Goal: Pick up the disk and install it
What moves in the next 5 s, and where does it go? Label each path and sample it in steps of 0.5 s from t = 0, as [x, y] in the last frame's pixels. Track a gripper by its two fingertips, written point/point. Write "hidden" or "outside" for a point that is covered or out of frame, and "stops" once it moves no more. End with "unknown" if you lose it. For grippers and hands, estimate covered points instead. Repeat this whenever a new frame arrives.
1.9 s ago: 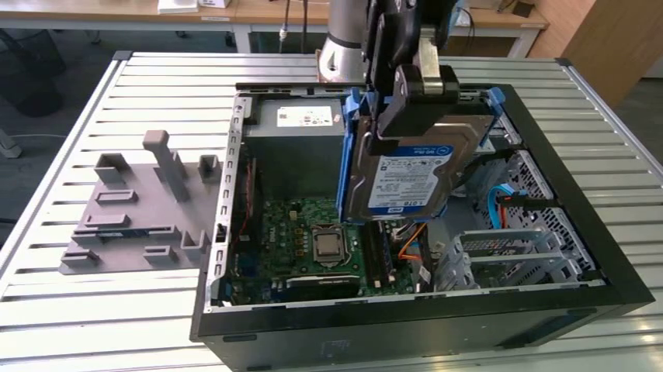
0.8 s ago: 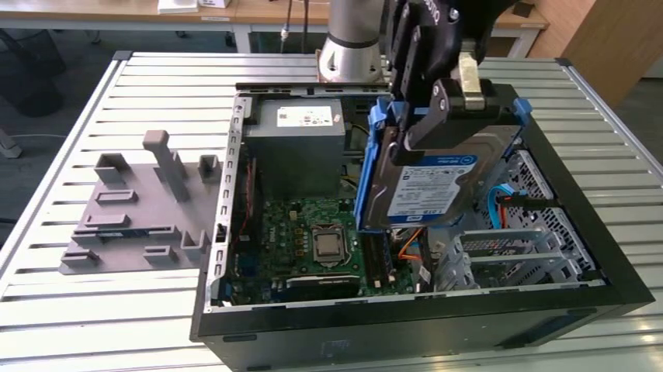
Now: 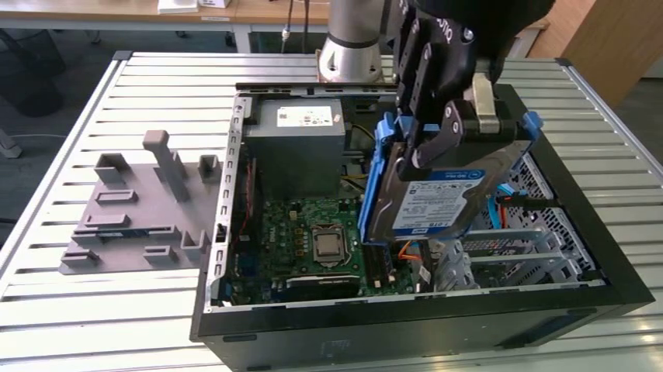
hard disk in blue caddy: [441, 182] [449, 183] [457, 183] [465, 184] [473, 185] [479, 186] [485, 188] [490, 189] [498, 189] [505, 191] [510, 191]
gripper: [406, 147]/[414, 173] [424, 149]/[432, 174] [441, 149]/[450, 174] [441, 149]/[451, 174] [442, 149]/[451, 174] [445, 149]/[454, 174] [456, 150]/[466, 175] [460, 154]/[470, 179] [467, 155]/[478, 181] [474, 155]/[485, 181] [477, 156]/[489, 181]

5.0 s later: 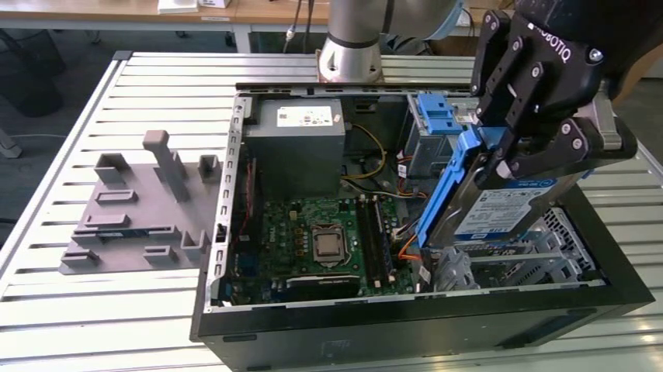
hard disk in blue caddy: [510, 191] [513, 192] [516, 192] [522, 192] [530, 193] [537, 193] [541, 194] [546, 195] [551, 196] [555, 197] [558, 198]
gripper: [477, 156]/[489, 181] [477, 156]/[489, 181] [481, 156]/[492, 181] [485, 158]/[497, 183] [498, 158]/[511, 183] [504, 158]/[517, 183] [505, 158]/[518, 183] [513, 159]/[527, 184] [519, 160]/[533, 185] [523, 161]/[537, 186] [526, 161]/[540, 186]

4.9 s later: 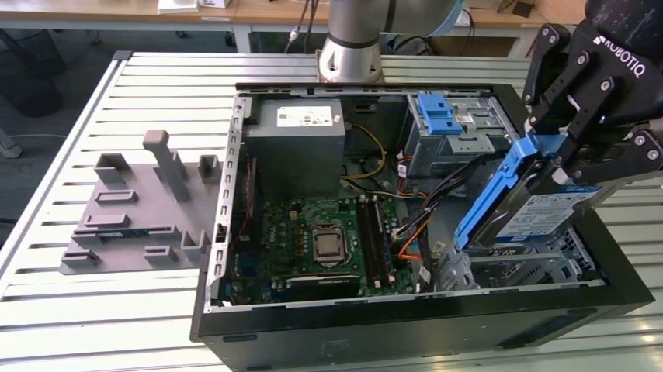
hard disk in blue caddy: [557, 197] [562, 198] [563, 198] [562, 196] [561, 199] [560, 202] [559, 205] [556, 207] [553, 209] [550, 212] [546, 215]
gripper: [526, 161]/[540, 186] [530, 162]/[544, 187] [531, 162]/[545, 187] [530, 161]/[544, 185] [531, 163]/[545, 188] [531, 166]/[545, 190] [531, 168]/[544, 193] [529, 171]/[542, 196] [527, 174]/[540, 198] [525, 176]/[538, 201] [522, 181]/[534, 205]

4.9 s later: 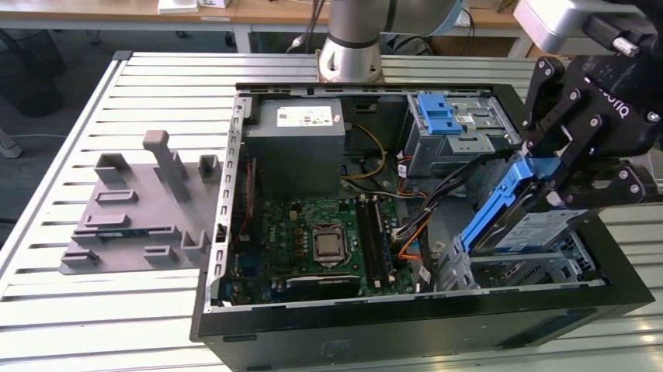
hard disk in blue caddy: [547, 214] [543, 218] [539, 222] [536, 225] [536, 225] [532, 228] [528, 232] [525, 234] [516, 243] [506, 253] [496, 262]
gripper: [522, 180]/[535, 204] [519, 184]/[531, 209] [516, 188]/[528, 212] [514, 191]/[525, 216] [513, 192]/[525, 216] [512, 194]/[523, 218] [509, 198]/[520, 222] [507, 200]/[518, 224] [507, 200]/[518, 225] [504, 200]/[517, 230] [503, 211]/[511, 229]

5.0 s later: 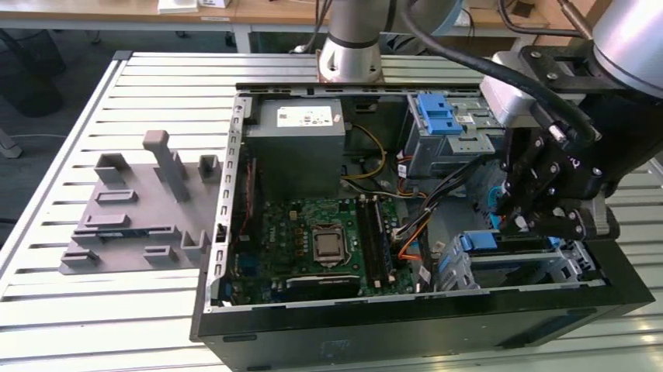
gripper: [503, 211]/[511, 229] [505, 221]/[505, 222] [505, 222]/[505, 222] [504, 222]/[505, 223] [504, 222]/[505, 223] [509, 222]/[509, 222] [519, 221]/[519, 222] [530, 221]/[530, 221] stops

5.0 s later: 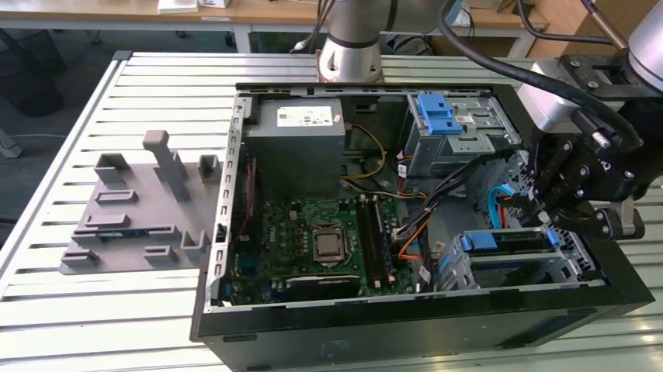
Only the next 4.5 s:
gripper: [530, 220]/[530, 220] [530, 217]/[530, 217] [529, 216]/[529, 217] [529, 216]/[529, 217] [529, 216]/[529, 217] [533, 216]/[533, 216] [541, 214]/[541, 214] [542, 208]/[542, 209] [539, 197]/[539, 198] [538, 195]/[538, 196]

